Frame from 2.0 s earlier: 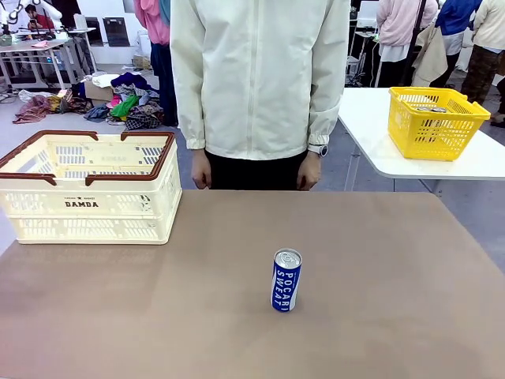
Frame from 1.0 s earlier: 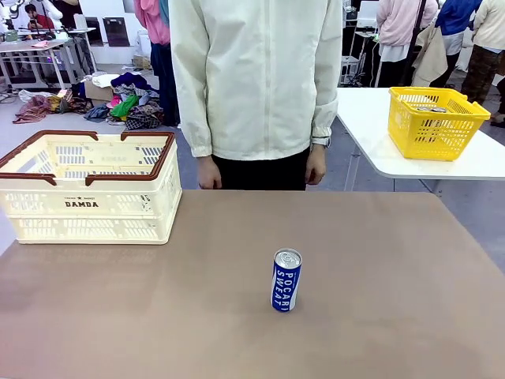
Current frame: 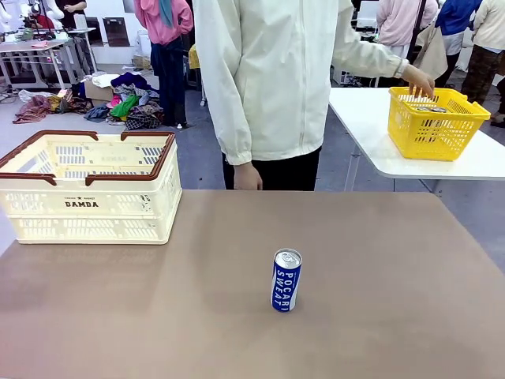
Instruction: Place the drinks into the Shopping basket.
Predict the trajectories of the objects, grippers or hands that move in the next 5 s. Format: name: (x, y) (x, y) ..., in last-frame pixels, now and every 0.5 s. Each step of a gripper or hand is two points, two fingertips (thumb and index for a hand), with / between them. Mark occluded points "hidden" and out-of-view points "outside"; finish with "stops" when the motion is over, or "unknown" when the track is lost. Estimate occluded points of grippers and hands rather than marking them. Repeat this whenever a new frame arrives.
green Chilsung Cider can: (420, 126) (418, 108) (380, 136) (295, 190) (178, 256) (162, 283) (159, 289) stops
hand on the left: (261, 188)/(256, 195) (244, 187)/(239, 193) outside outside (195, 156)/(193, 159) (192, 155)/(190, 158) (193, 157)/(189, 160) (197, 163)/(194, 167) (211, 172)/(206, 175) (222, 177)/(216, 180) (225, 183)/(220, 186)
hand on the right: (417, 96)/(432, 98) (412, 96)/(424, 103) (367, 126)/(382, 132) (286, 175)/(301, 186) (187, 233)/(198, 258) (177, 255)/(185, 286) (191, 247)/(197, 277) (231, 192)/(236, 203) (299, 182)/(304, 186) (312, 188)/(318, 190) (315, 183)/(321, 187)
robot's left gripper: outside (175, 170)/(152, 201) (267, 217)/(232, 234) (260, 218)/(220, 230) (91, 118)/(62, 158) outside outside outside (18, 121)/outside (237, 196)/(186, 221) (314, 225)/(261, 229)

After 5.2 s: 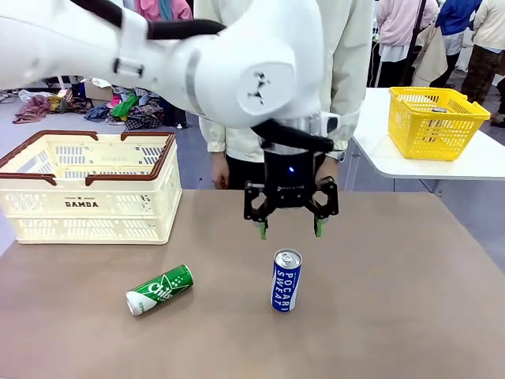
blue Pocari Sweat can: (286, 280) (286, 280) (286, 280) (286, 280) (286, 280) (286, 280) (285, 279) (285, 277) (237, 201) (217, 185) (189, 159)
hand on the left: (226, 186)/(221, 189) (211, 173)/(206, 177) (206, 175)/(200, 178) outside outside (205, 186)/(200, 189) (207, 186)/(201, 190) (209, 187)/(203, 191) (208, 187)/(202, 191) outside outside
hand on the right: (316, 182)/(322, 186) (320, 178)/(325, 183) outside outside outside outside outside (306, 182)/(312, 186) (299, 188)/(305, 191) stops
robot's left gripper: (316, 234)/(265, 235) (319, 230)/(269, 232) (306, 246)/(259, 248) (311, 267)/(265, 269) (311, 269)/(266, 271) (312, 268)/(269, 269) (300, 275)/(273, 273) (299, 270)/(273, 269) (255, 193)/(226, 194) (211, 151)/(181, 154) (217, 161)/(187, 162)

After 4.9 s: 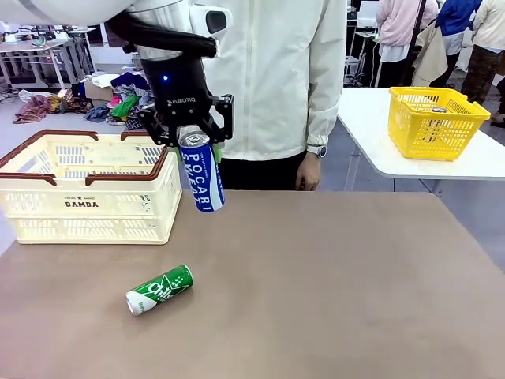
blue Pocari Sweat can: (201, 171) (142, 111) (100, 124) (96, 163) (100, 184) (106, 194) (110, 201) (112, 203) stops
robot's left gripper: (218, 161)/(188, 163) (160, 104)/(133, 109) (102, 109)/(80, 114) (105, 157)/(84, 162) (112, 176)/(91, 181) (114, 189)/(93, 192) (119, 192)/(99, 195) (122, 190)/(95, 194) (123, 176)/(89, 182) (96, 86)/(62, 111) outside/(6, 141)

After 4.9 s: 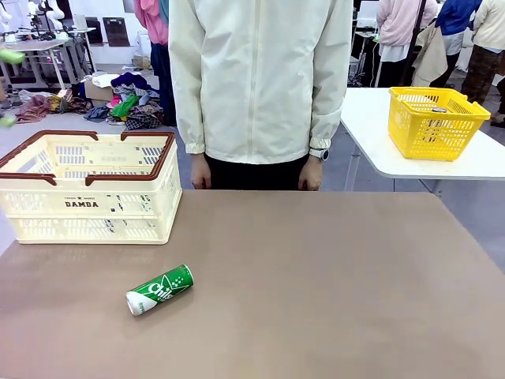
blue Pocari Sweat can: (435, 128) (435, 128) (435, 128) (435, 128) (434, 127) (429, 110) (415, 70) (279, 197) (259, 296) stops
hand on the left: (210, 187)/(204, 190) (217, 188)/(210, 192) (232, 188)/(225, 195) (245, 188)/(239, 195) (244, 187)/(238, 192) (233, 187)/(226, 190) (230, 187)/(223, 191) (205, 177)/(200, 180) (204, 155)/(202, 158) (202, 161)/(199, 164) (204, 172)/(201, 176)
hand on the right: (300, 188)/(306, 191) (306, 185)/(311, 188) (329, 162)/(335, 163) (382, 120)/(393, 119) (438, 111)/(449, 109) (427, 107)/(438, 99) (407, 90)/(417, 60) (278, 187)/(294, 203) (245, 287)/(276, 294) (245, 271)/(277, 291) (275, 199)/(286, 206)
robot's left gripper: (20, 63)/(16, 120) outside/(10, 192) outside outside outside/(1, 194) (118, 241)/(78, 268) (156, 265)/(108, 275) (156, 270)/(110, 276) (115, 294)/(111, 281) outside outside

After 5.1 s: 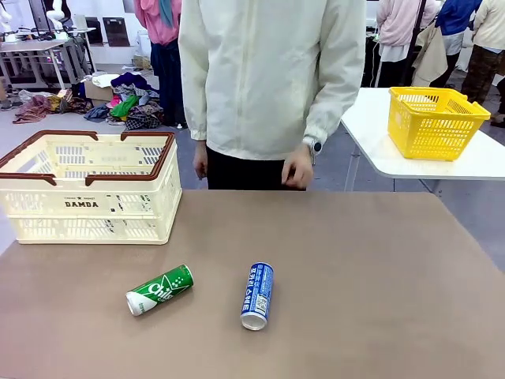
green Chilsung Cider can: (159, 290) (159, 290) (159, 290) (159, 290) (159, 290) (159, 290) (160, 287) (160, 279) (127, 265) (85, 248) (56, 208)
hand on the left: (205, 174)/(201, 178) (222, 182)/(216, 185) (223, 187)/(218, 190) (223, 185)/(216, 189) (213, 178)/(206, 182) (206, 172)/(199, 176) (204, 176)/(198, 179) (206, 181)/(199, 184) (206, 183)/(200, 187) stops
hand on the right: (282, 182)/(289, 185) (335, 179)/(339, 182) (311, 189)/(318, 191) (318, 187)/(325, 190) (310, 183)/(313, 186) (291, 177)/(293, 184) (294, 178)/(296, 185) (296, 182)/(299, 187) (297, 184)/(300, 188) stops
robot's left gripper: outside (31, 196)/(16, 203) (151, 253)/(127, 235) (165, 268)/(139, 250) (172, 287)/(149, 268) (174, 310)/(154, 290) (173, 314)/(157, 297) (173, 304)/(165, 296) (139, 265)/(128, 260) (82, 249)/(66, 250) (89, 243)/(74, 244)

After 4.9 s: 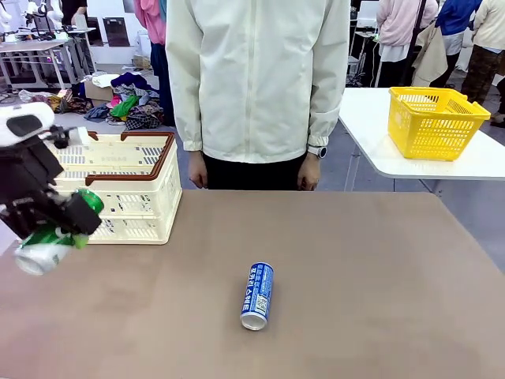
green Chilsung Cider can: (58, 232) (54, 137) (77, 135) (77, 141) (73, 158) (69, 181) (74, 188) (79, 197) (84, 209) stops
robot's left gripper: (90, 256)/(75, 256) (77, 129)/(64, 138) (95, 147)/(82, 151) (95, 148)/(82, 152) (92, 167)/(78, 169) (85, 188)/(72, 188) (87, 194)/(75, 194) (93, 187)/(71, 188) (96, 180)/(64, 181) (96, 157)/(66, 166) (54, 120)/(53, 153)

